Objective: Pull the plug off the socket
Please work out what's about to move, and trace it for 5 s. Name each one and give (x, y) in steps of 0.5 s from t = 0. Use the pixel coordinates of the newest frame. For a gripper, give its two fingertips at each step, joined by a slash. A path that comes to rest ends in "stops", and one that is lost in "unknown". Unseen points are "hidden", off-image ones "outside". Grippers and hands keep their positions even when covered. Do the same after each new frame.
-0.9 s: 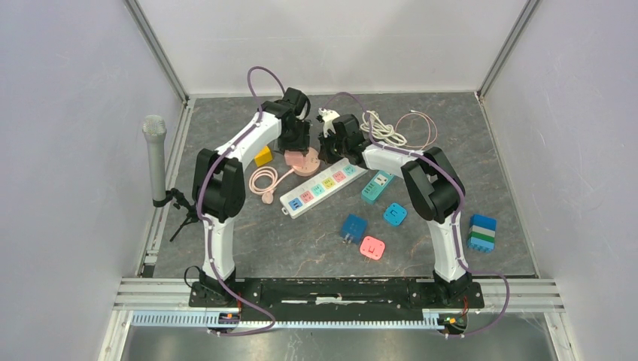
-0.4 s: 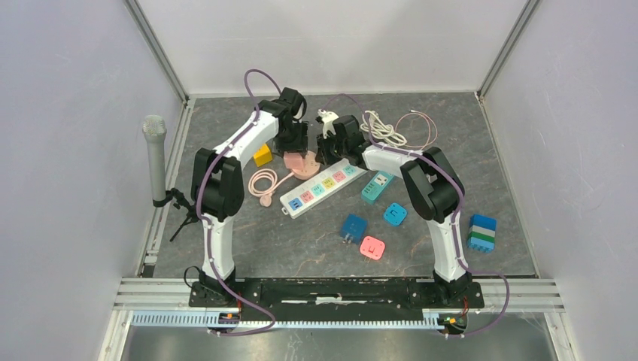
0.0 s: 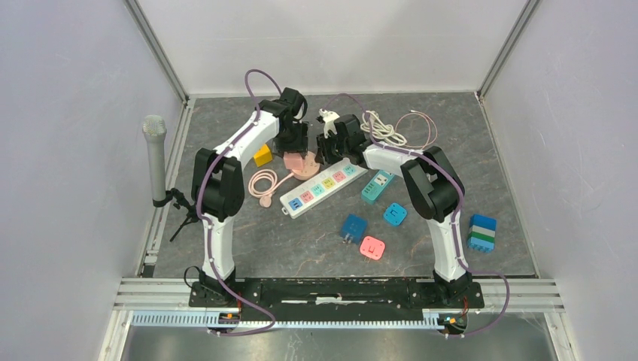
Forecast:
pink cube plug: (293, 159) (293, 159) (297, 161) (295, 155) (294, 149) (292, 143) (294, 143) stops
robot's left gripper: (288, 157)/(305, 157) (288, 156)/(305, 156) (291, 159)/(308, 159) (289, 157)/(306, 157) (288, 156)/(305, 156) (285, 139)/(302, 138) (287, 133)/(303, 129) (287, 144)/(304, 139) (274, 130)/(299, 125) (279, 128)/(308, 128) (230, 143)/(262, 143)
robot's right gripper: (316, 161)/(321, 159) (315, 162)/(320, 159) (310, 166)/(321, 162) (310, 165)/(319, 160) (311, 164)/(321, 158) (311, 161)/(321, 155) (323, 141)/(335, 137) (329, 144)/(342, 140) (340, 140)/(357, 135) (392, 135)/(417, 135) (473, 142)/(505, 155)

